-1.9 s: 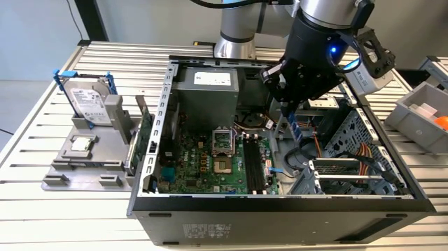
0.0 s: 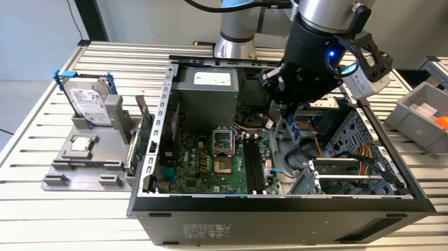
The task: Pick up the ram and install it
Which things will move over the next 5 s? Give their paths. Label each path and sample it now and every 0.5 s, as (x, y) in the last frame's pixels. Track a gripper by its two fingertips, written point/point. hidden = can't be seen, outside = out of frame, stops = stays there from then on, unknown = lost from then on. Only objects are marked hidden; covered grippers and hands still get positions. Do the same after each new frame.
blue RAM stick: (291, 124) (291, 125) (290, 127) (290, 128) (288, 130) (287, 132) (286, 133) (285, 134) (283, 135) (281, 137) (280, 139)
gripper: (286, 115)/(286, 115) (285, 117)/(285, 117) (285, 118)/(285, 118) (284, 119)/(284, 119) (283, 122)/(283, 122) (283, 123)/(283, 123) (282, 124)/(282, 124) (282, 126)/(282, 126) (281, 128)/(281, 128) (279, 130)/(279, 130) (278, 133)/(278, 133)

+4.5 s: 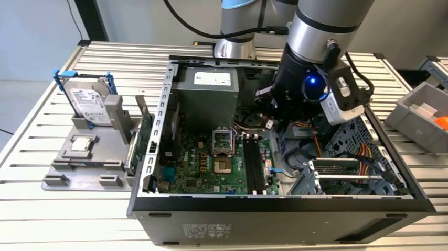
blue RAM stick: (281, 137) (280, 139) (278, 141) (277, 143) (275, 145) (274, 147) (273, 148) (272, 149) (271, 151) (270, 152) (268, 154)
gripper: (279, 130)/(279, 130) (278, 133)/(278, 133) (277, 135)/(277, 135) (274, 138)/(274, 138) (274, 140)/(274, 140) (273, 142)/(273, 142) (273, 144)/(273, 144) (273, 144)/(273, 144) (272, 145)/(272, 145) (271, 146)/(271, 146) (270, 149)/(270, 149)

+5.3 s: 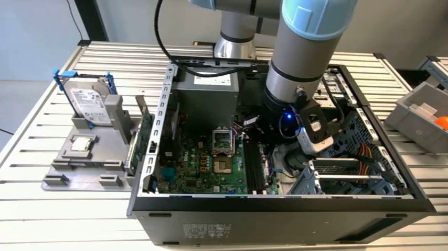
gripper: (268, 152)/(268, 152) (267, 154)/(267, 154) (266, 155)/(266, 155) (266, 156)/(266, 156) (264, 156)/(264, 156) (264, 157)/(264, 157) (264, 157)/(264, 157) stops

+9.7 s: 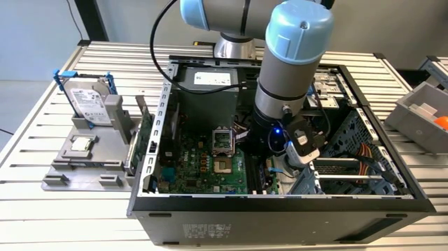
gripper: (260, 163)/(260, 163) (267, 162)/(253, 162) (281, 157)/(242, 157) (284, 151)/(244, 151) (263, 153)/(263, 153) stops

